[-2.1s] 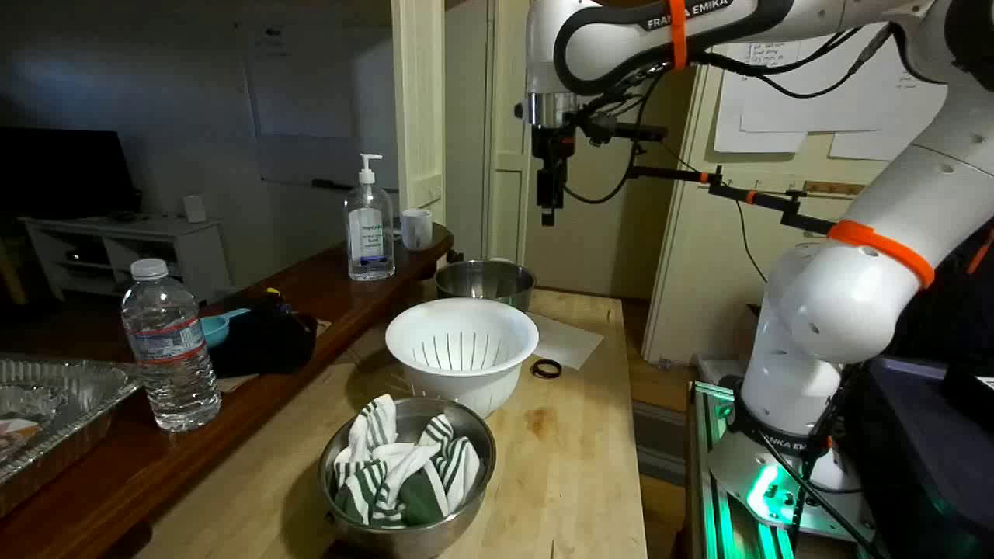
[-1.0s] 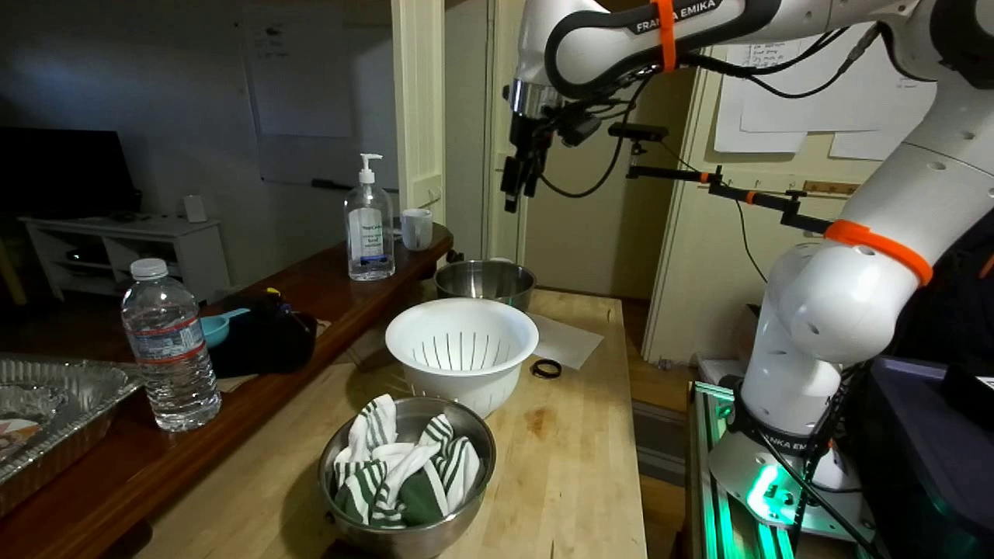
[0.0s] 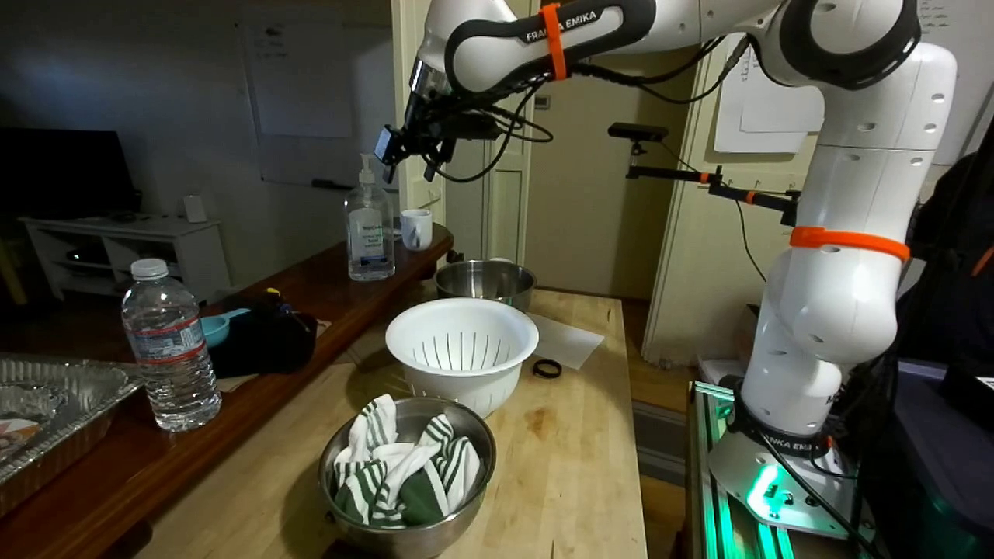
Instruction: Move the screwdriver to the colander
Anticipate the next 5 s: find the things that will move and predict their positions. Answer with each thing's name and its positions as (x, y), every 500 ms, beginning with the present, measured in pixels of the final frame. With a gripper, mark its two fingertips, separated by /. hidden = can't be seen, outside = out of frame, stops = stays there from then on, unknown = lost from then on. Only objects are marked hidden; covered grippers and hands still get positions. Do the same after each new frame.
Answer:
screwdriver with black and yellow handle: (280, 297) (280, 297) (280, 297) (280, 297) (280, 297) (280, 297) (279, 297) (279, 297) (278, 298) (288, 264) (310, 247)
gripper: (426, 179)/(389, 181) (402, 204)/(357, 202) (352, 243)/(305, 243) (327, 246)/(281, 248) (311, 262)/(261, 261) (305, 278)/(253, 279) (310, 292)/(259, 295) (300, 296)/(268, 298) (291, 295)/(273, 296) (290, 251)/(272, 252) (298, 240)/(280, 243)

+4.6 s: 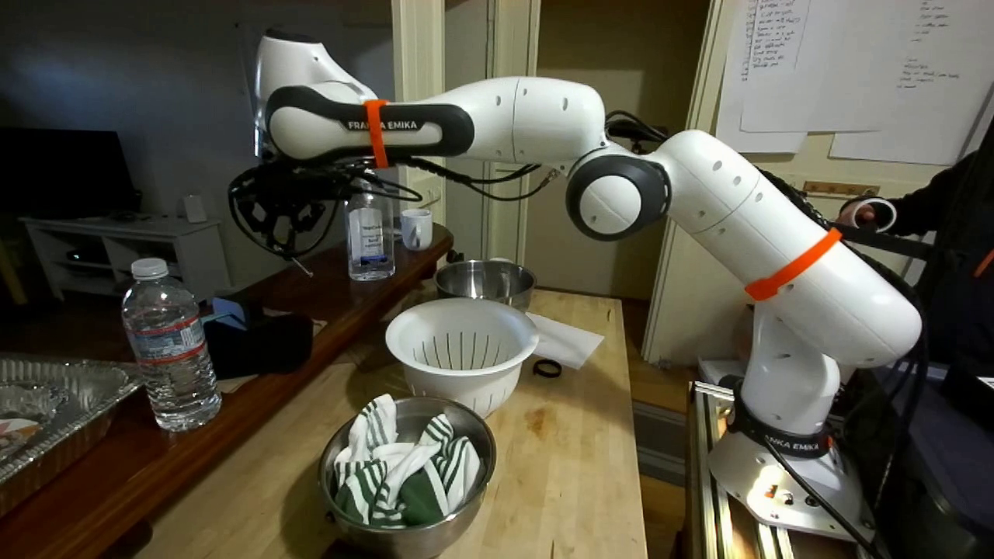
screwdriver with black and yellow handle: (290, 255) (315, 244) (348, 263) (381, 284) (431, 301) (483, 317) (497, 331) (486, 335) (474, 340) (469, 354) (464, 365)
gripper: (292, 245)/(274, 246) (304, 242)/(287, 245) (365, 276)/(349, 282) (377, 293)/(359, 298) (408, 303)/(393, 311) (480, 321)/(466, 330) (496, 337)/(482, 345) (496, 334)/(482, 340) (477, 342)/(462, 347) (476, 358)/(461, 363) (478, 361)/(458, 368)

